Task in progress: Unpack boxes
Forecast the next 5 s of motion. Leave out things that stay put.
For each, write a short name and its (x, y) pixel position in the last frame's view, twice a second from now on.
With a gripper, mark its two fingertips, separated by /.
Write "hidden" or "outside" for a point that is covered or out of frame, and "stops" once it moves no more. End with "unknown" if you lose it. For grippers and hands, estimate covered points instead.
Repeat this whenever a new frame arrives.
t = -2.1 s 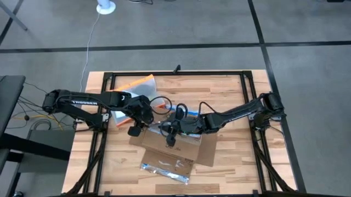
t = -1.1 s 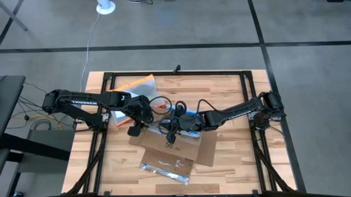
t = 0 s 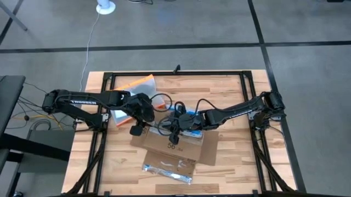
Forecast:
cardboard box with blue tape: (175, 139) (176, 138) (175, 137) (174, 135) (174, 132) (176, 128) (177, 127) (175, 129) (171, 133) (170, 132) (165, 128)
left gripper: (149, 126)/(151, 123) (150, 128)/(152, 125) (150, 128)/(152, 124) (148, 127)/(150, 124) (148, 127)/(150, 124) (147, 128)/(149, 124) (147, 125)/(149, 122) (149, 120)/(151, 117) (152, 118)/(154, 115) (157, 128)/(159, 125) (154, 124)/(156, 121)
right gripper: (165, 128)/(167, 123) (167, 129)/(169, 124) (173, 130)/(175, 125) (184, 129)/(185, 124) (195, 125)/(195, 120) (195, 118)/(195, 113) (188, 116)/(188, 111) (197, 118)/(198, 113) (213, 123)/(214, 118) (206, 135)/(208, 130) (205, 136)/(206, 131)

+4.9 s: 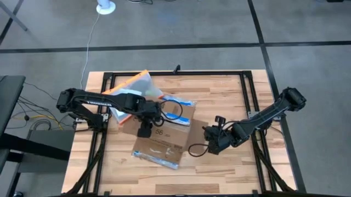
silver utility knife: hidden hidden hidden (208, 161) (204, 162) (202, 163) (201, 162) (199, 156) (194, 132) stops
left gripper: (154, 125)/(156, 121) (154, 123)/(155, 120) (153, 123)/(155, 119) (154, 131)/(155, 128) (154, 133)/(156, 129) (154, 133)/(156, 130) (154, 133)/(156, 129) (158, 133)/(160, 128) (173, 133)/(175, 125) (180, 134)/(183, 124) (185, 136)/(188, 125)
right gripper: (205, 137)/(207, 132) (205, 135)/(207, 130) (210, 135)/(212, 130) (213, 167)/(216, 161) (211, 166)/(212, 160) (208, 167)/(209, 160) (202, 165)/(204, 159) (200, 160)/(201, 153) (195, 136)/(197, 129) stops

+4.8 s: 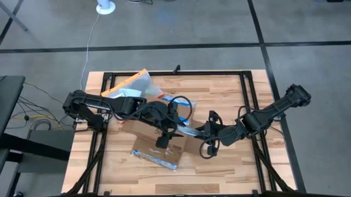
silver utility knife: (192, 132) (192, 132) (192, 132) (192, 132) (189, 127) (180, 115) (180, 117) stops
left gripper: (184, 136)/(186, 126) (188, 135)/(190, 124) (191, 137)/(194, 126) (192, 136)/(194, 127) (191, 131)/(193, 124) (181, 119)/(182, 112) (180, 120)/(181, 113) stops
right gripper: (194, 136)/(196, 129) (194, 136)/(196, 129) (194, 136)/(196, 129) (194, 136)/(196, 128) (195, 135)/(196, 125) (208, 128)/(211, 116) (194, 128)/(197, 116) (184, 125)/(186, 113) (180, 123)/(182, 112) (178, 121)/(180, 113) (178, 121)/(180, 113)

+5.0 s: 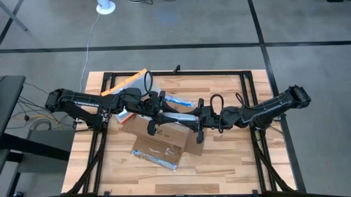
silver utility knife: (178, 117) (188, 112) (216, 123) (212, 125) (208, 126) (205, 124) (205, 124) (206, 125) (203, 125) (203, 125) (202, 135)
left gripper: (179, 120)/(180, 113) (172, 124)/(174, 111) (169, 129)/(169, 118) (171, 129)/(171, 119) (173, 129)/(172, 120) (173, 129)/(172, 120) (172, 130)/(171, 121) (172, 130)/(171, 121) (166, 150)/(167, 139) (170, 148)/(170, 139) (174, 144)/(174, 136)
right gripper: (178, 121)/(180, 113) (189, 115)/(190, 108) (216, 127)/(218, 120) (212, 129)/(215, 122) (208, 130)/(211, 123) (205, 129)/(208, 122) (206, 129)/(208, 122) (206, 129)/(209, 123) (205, 130)/(207, 123) (204, 130)/(207, 123) (205, 139)/(207, 132)

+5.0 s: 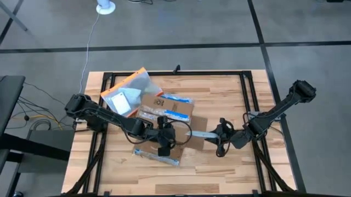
silver utility knife: (202, 135) (204, 124) (204, 123) (204, 123) (201, 127) (202, 133) (203, 129) (203, 126) stops
right gripper: (205, 139)/(207, 132) (206, 129)/(209, 123) (208, 128)/(210, 122) (208, 129)/(211, 122) (207, 134)/(210, 127) (208, 138)/(210, 131) (209, 135)/(211, 128) (209, 133)/(212, 126) stops

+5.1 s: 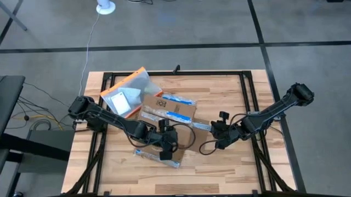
cardboard box with blue tape: (166, 126) (167, 123) (167, 123) (167, 123) (167, 123) (168, 121) (169, 118) (169, 115) (169, 114) (170, 113) (175, 113)
silver utility knife: (200, 126) (196, 146) (200, 146) (201, 151) (203, 157) (204, 158) stops
left gripper: (175, 147)/(175, 138) (178, 141)/(177, 133) (177, 142)/(177, 134) (172, 141)/(172, 133) (168, 140)/(167, 132) (163, 138)/(163, 130) (159, 136)/(159, 128) (155, 133)/(155, 125) (142, 116)/(141, 109) (144, 118)/(143, 111) (151, 131)/(151, 123)
right gripper: (207, 132)/(210, 125) (203, 151)/(205, 143) (206, 151)/(208, 144) (207, 158)/(210, 151) (209, 164)/(213, 158) (205, 153)/(209, 147) (200, 137)/(203, 132) (195, 121)/(197, 116) (185, 136)/(187, 130) (184, 128)/(186, 122) (196, 117)/(198, 112)

